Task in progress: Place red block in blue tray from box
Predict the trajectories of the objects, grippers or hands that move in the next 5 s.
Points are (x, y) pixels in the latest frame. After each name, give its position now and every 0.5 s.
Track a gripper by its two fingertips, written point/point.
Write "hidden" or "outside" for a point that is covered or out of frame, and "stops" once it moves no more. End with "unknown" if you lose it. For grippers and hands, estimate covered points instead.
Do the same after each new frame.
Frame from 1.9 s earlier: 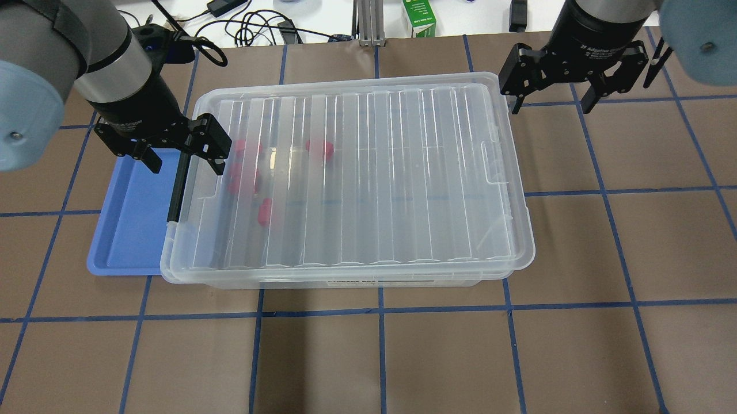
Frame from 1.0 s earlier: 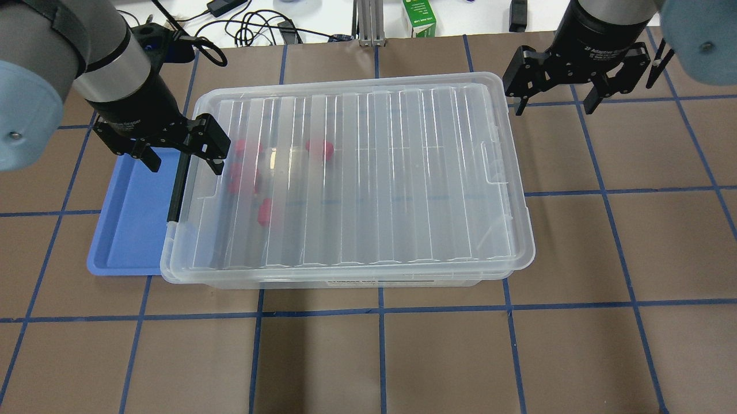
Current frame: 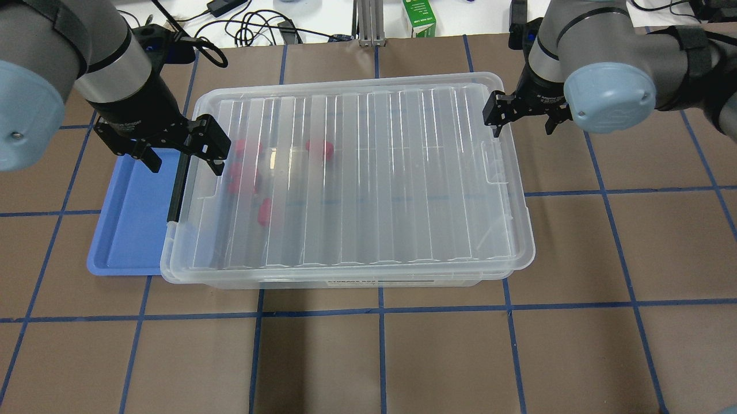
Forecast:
clear plastic lid: (350, 176) (373, 175) (397, 174) (423, 173) (445, 173) (457, 173) (468, 173) stops
robot's left gripper: (163, 168)/(220, 171) (163, 168)/(220, 171) (163, 169)/(220, 172) (163, 168)/(220, 171) (165, 162)/(221, 165) (167, 162)/(223, 165) (176, 161)/(229, 164) stops
robot's right gripper: (498, 132)/(546, 130) (501, 135)/(548, 131) (540, 130)/(588, 125) (569, 128)/(616, 122) (602, 129)/(650, 120) (618, 130)/(666, 121) (620, 124)/(669, 115) (645, 93)/(702, 83) (652, 79)/(716, 75) (596, 75)/(660, 74) (557, 73)/(618, 75)

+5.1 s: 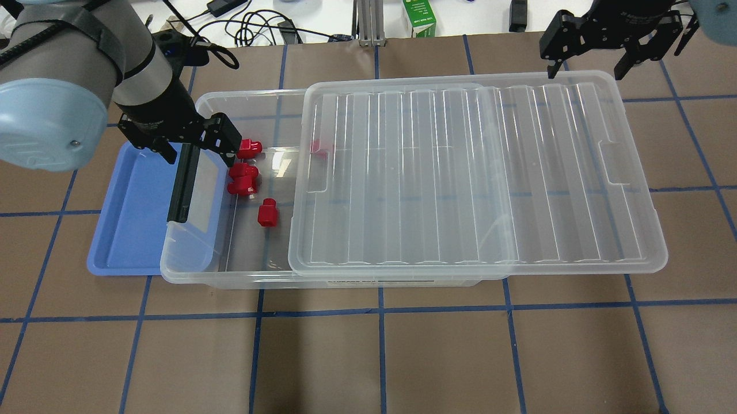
red block: (267, 213) (267, 213) (267, 213) (267, 213) (267, 213) (264, 213) (264, 213) (263, 212) (261, 207) (259, 201) (251, 195)
robot's left gripper: (177, 160)/(230, 163) (177, 160)/(230, 163) (181, 161)/(233, 163) (200, 161)/(247, 162) (216, 175)/(258, 176) (224, 187)/(265, 188) (234, 199)/(274, 199) (237, 205)/(276, 205) (241, 210)/(277, 210) (253, 212)/(268, 211) (249, 196)/(264, 195)

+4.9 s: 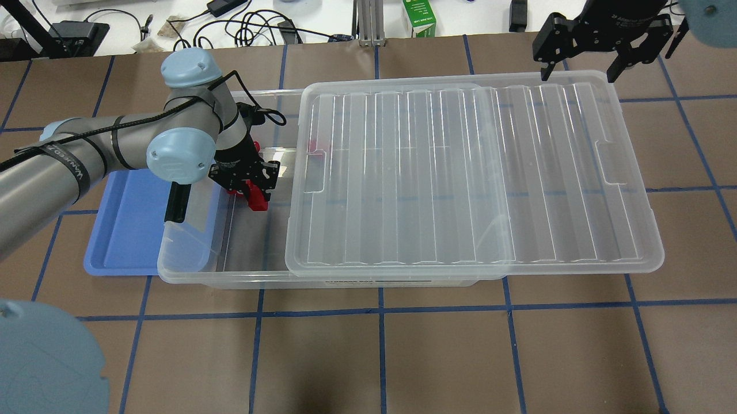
clear plastic lid: (465, 173) (465, 173) (465, 173) (465, 173) (464, 173) (438, 173) (395, 175) (369, 176) (357, 176) (354, 176) (350, 176)
red block: (257, 197) (207, 177) (157, 158) (107, 138) (104, 164) (120, 183) (146, 197) (152, 198) stops
robot's left gripper: (250, 198)/(265, 197) (234, 173)/(251, 172) (189, 139)/(209, 139) (102, 136)/(122, 137) (81, 161)/(98, 162) (122, 189)/(137, 189) (139, 196)/(153, 196) (147, 195)/(160, 194) (144, 196)/(163, 195) (123, 185)/(161, 184) (90, 163)/(133, 162)
robot's right gripper: (546, 75)/(607, 78) (567, 75)/(627, 76) (662, 86)/(723, 81) (662, 135)/(716, 130) (643, 157)/(693, 152) (610, 154)/(659, 148) (565, 145)/(615, 141) (536, 141)/(585, 137) (523, 141)/(572, 137) (522, 141)/(570, 137) (515, 136)/(564, 130)

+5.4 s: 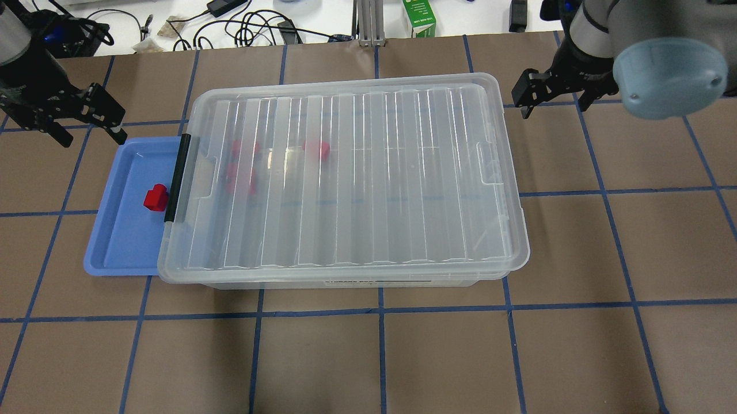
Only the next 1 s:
robot's left gripper: (72, 143)/(123, 141) (99, 141)/(158, 142) (166, 176)/(225, 180)
robot's right gripper: (527, 112)/(580, 106) (533, 95)/(596, 98) (522, 100)/(589, 104)

